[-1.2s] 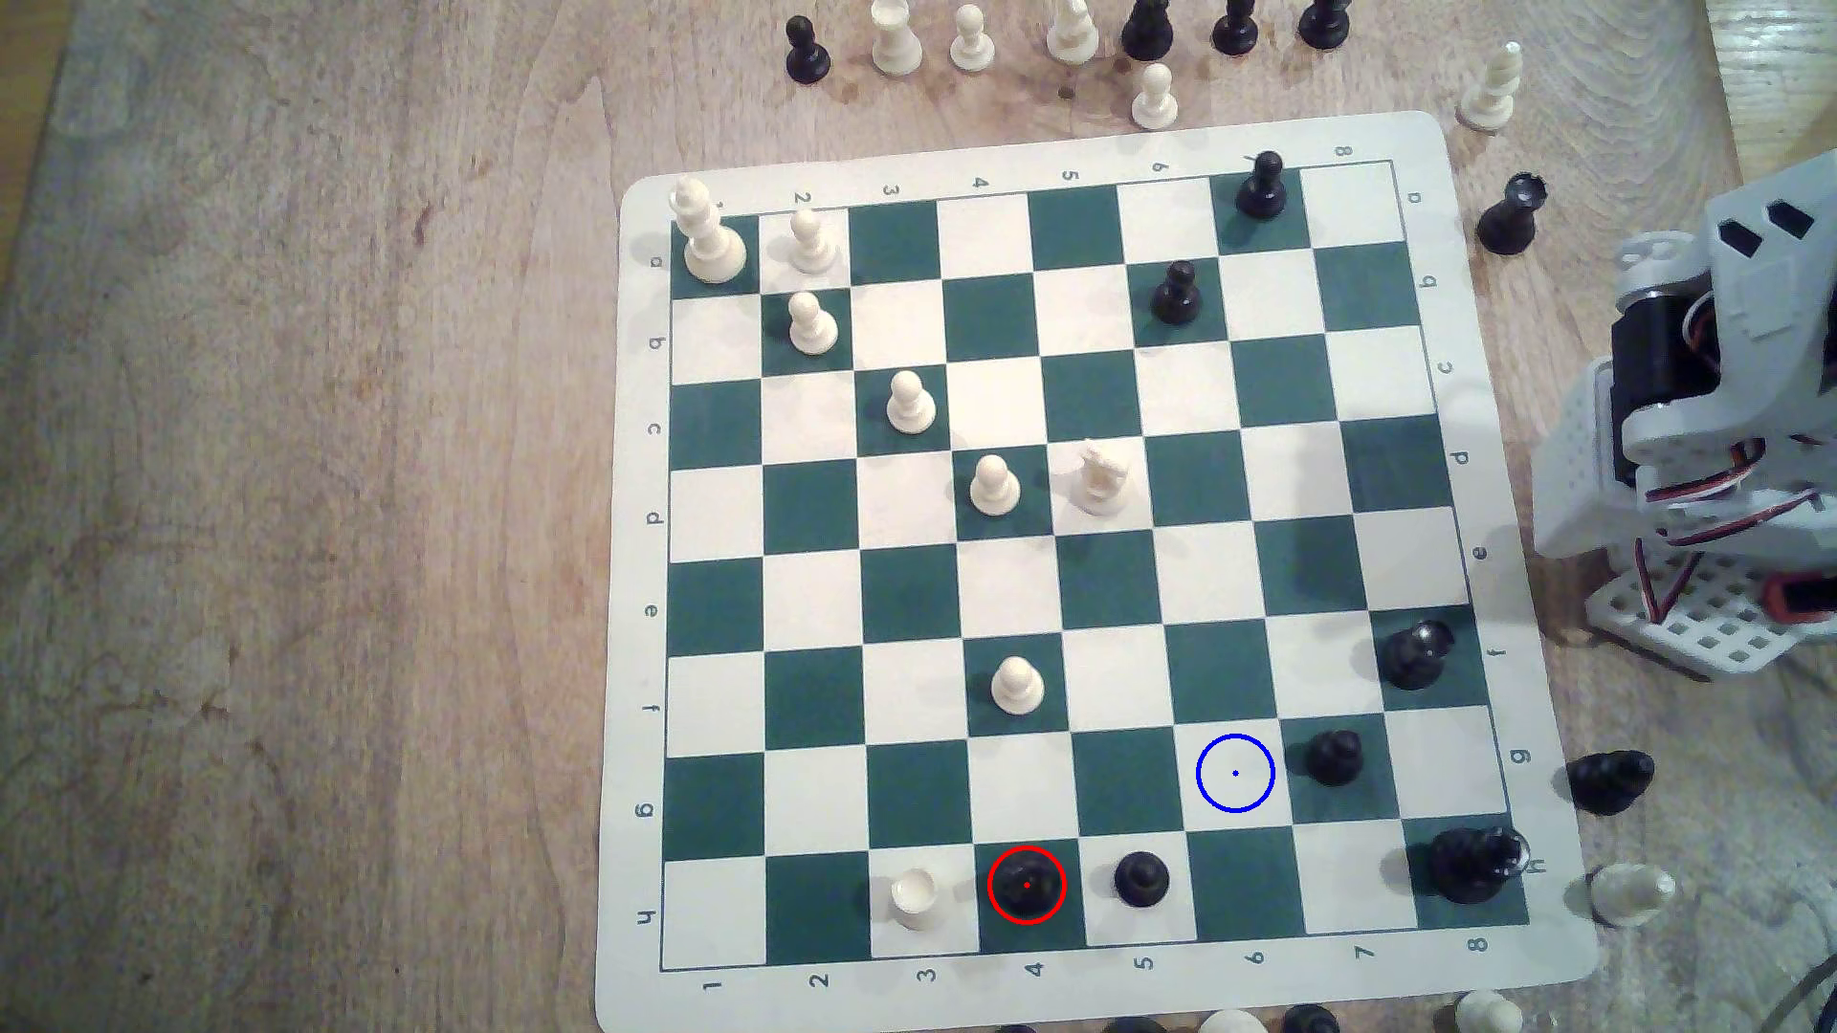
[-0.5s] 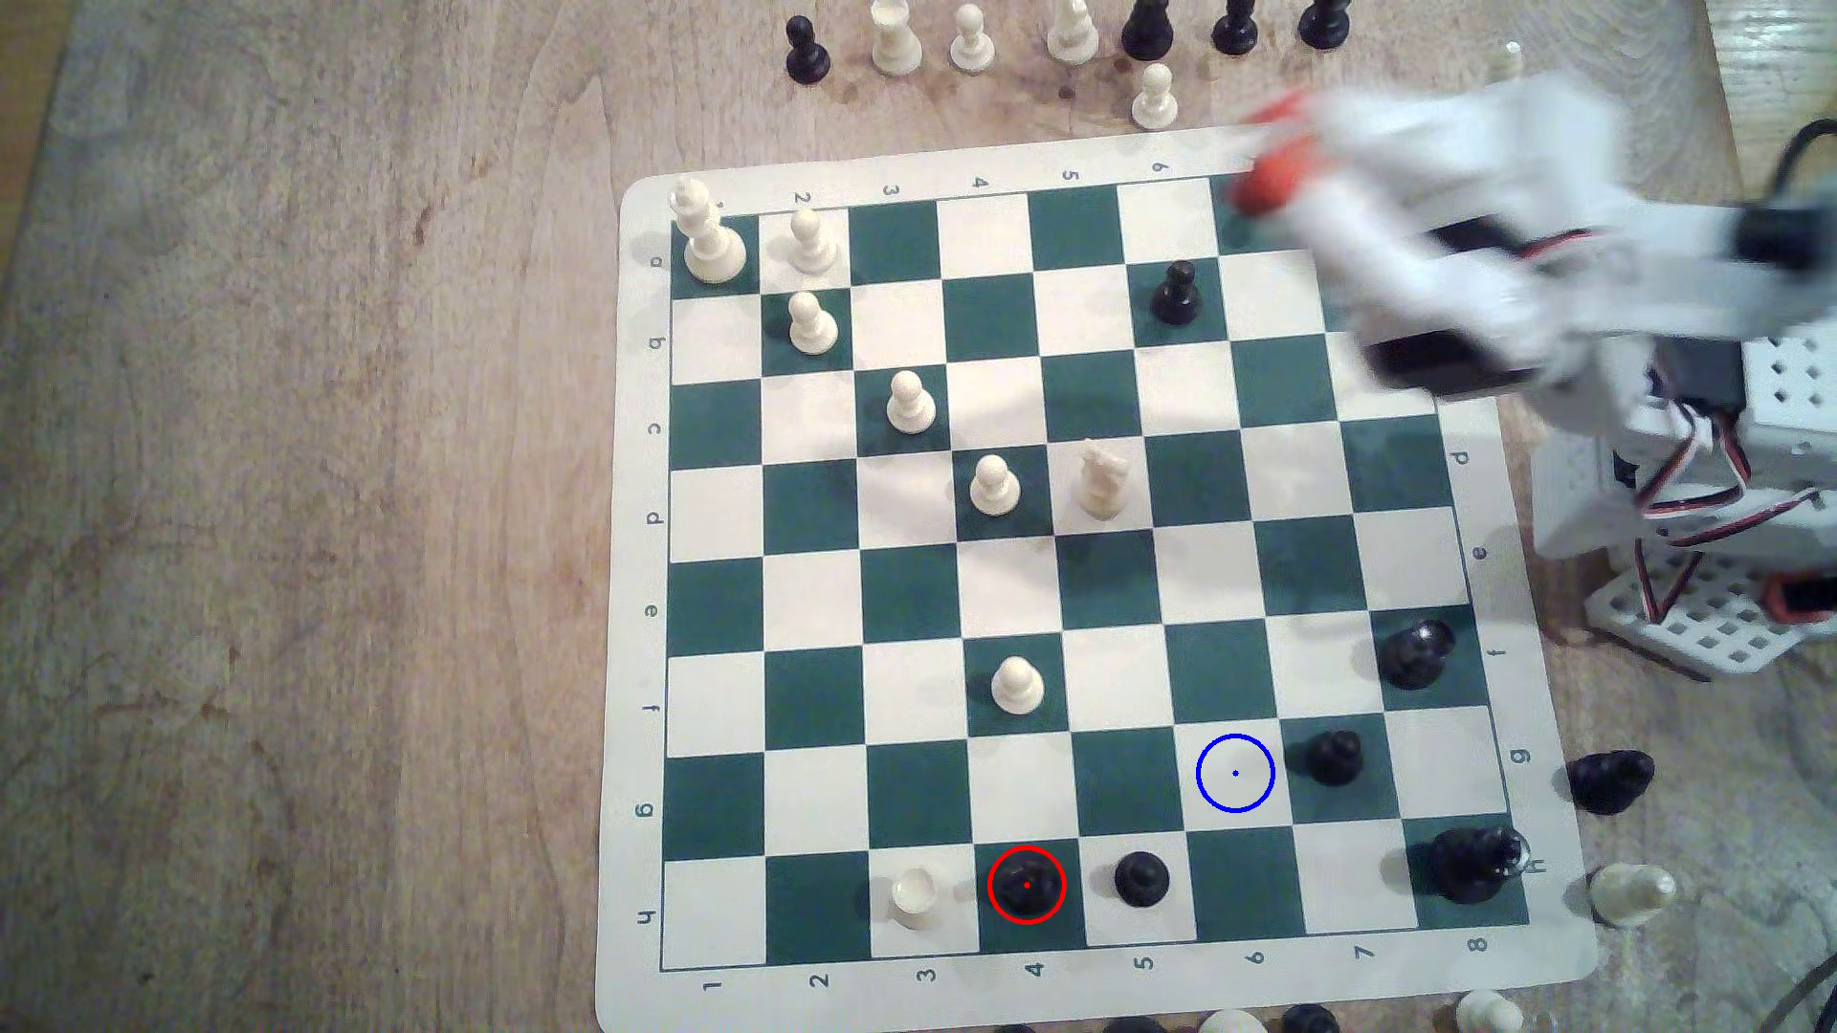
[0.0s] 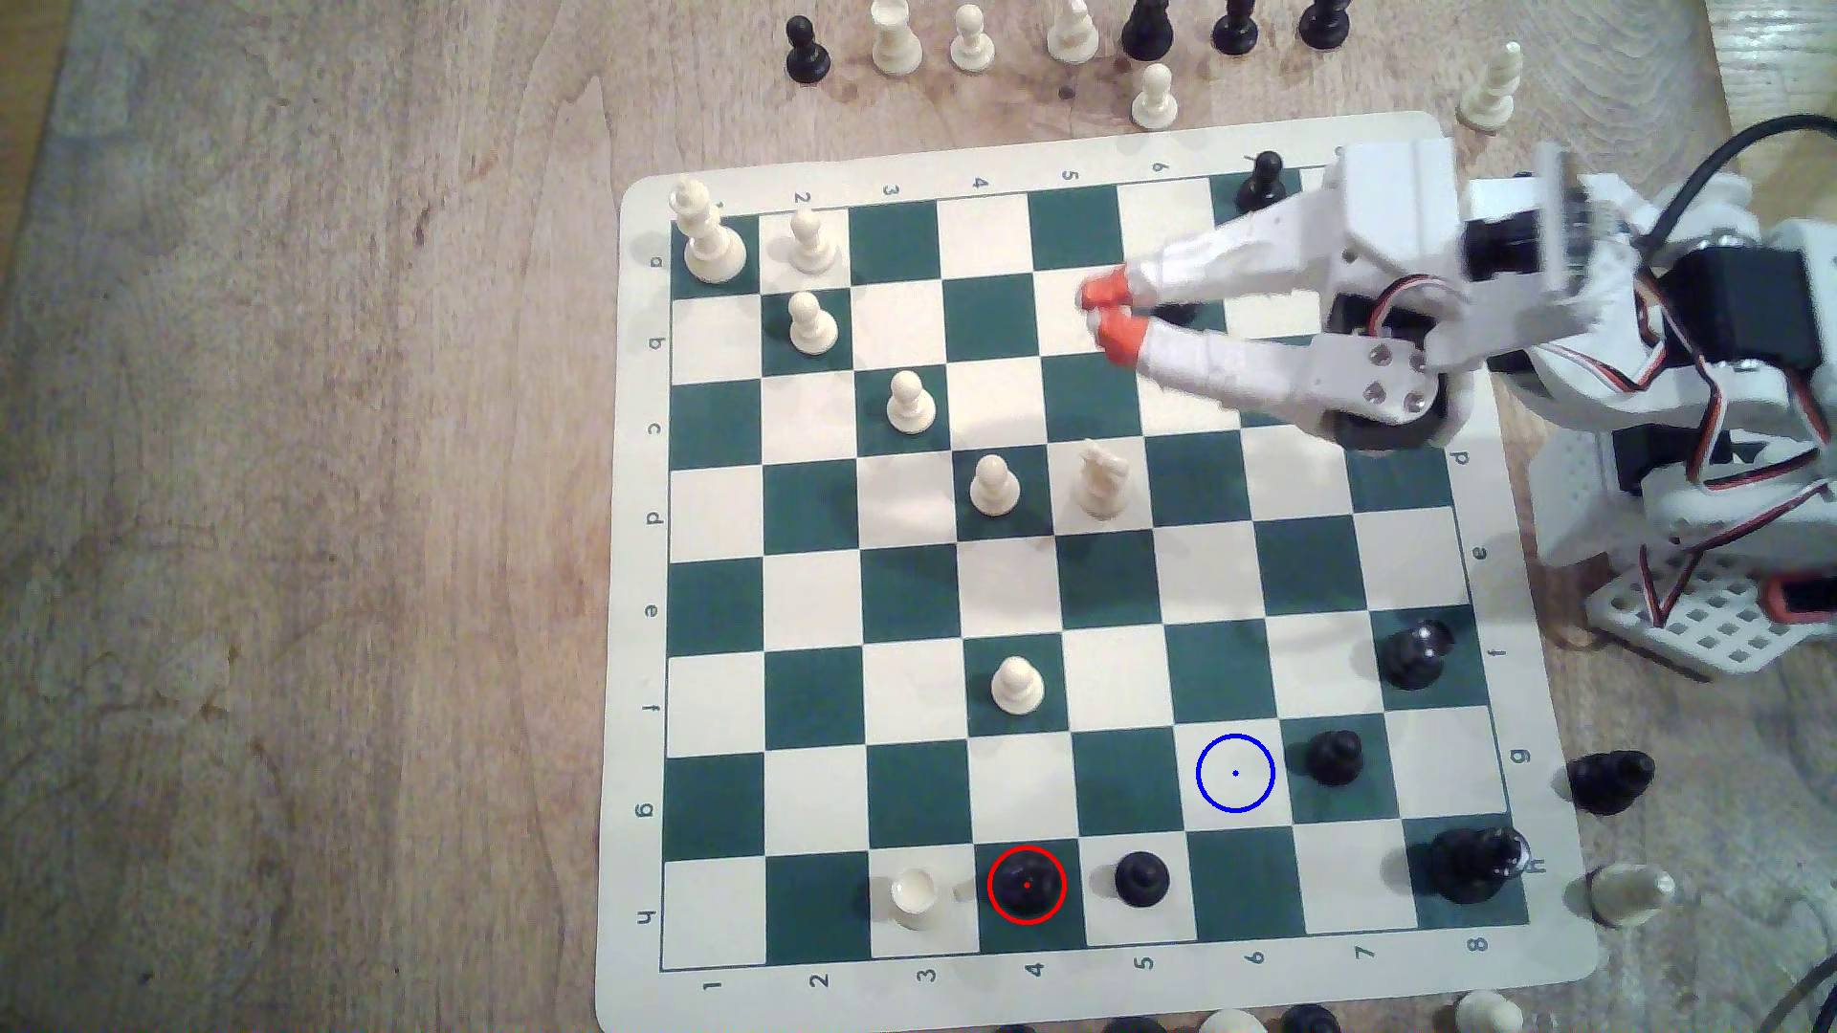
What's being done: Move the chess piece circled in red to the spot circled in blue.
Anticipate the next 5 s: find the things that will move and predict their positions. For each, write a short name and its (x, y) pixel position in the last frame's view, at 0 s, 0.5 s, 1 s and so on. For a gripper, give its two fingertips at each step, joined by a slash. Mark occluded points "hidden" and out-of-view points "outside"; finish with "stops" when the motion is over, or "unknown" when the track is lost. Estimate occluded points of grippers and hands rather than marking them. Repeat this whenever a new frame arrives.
black chess piece: (1028, 884) (1028, 884) (1028, 884) (1028, 884) hidden hidden hidden hidden (1131, 806) (1174, 794) (1231, 778)
gripper: (1096, 345)/(1096, 345) (1098, 560)/(1106, 559) (1111, 755)/(1145, 739) (1098, 819)/(1135, 797) (1070, 883)/(1102, 861) (1045, 898)/(1075, 878) (1021, 902)/(1036, 893) (1031, 916)/(1038, 911) (1073, 874)/(1081, 870) (1224, 804)/(1231, 800) (1246, 800)/(1253, 796)

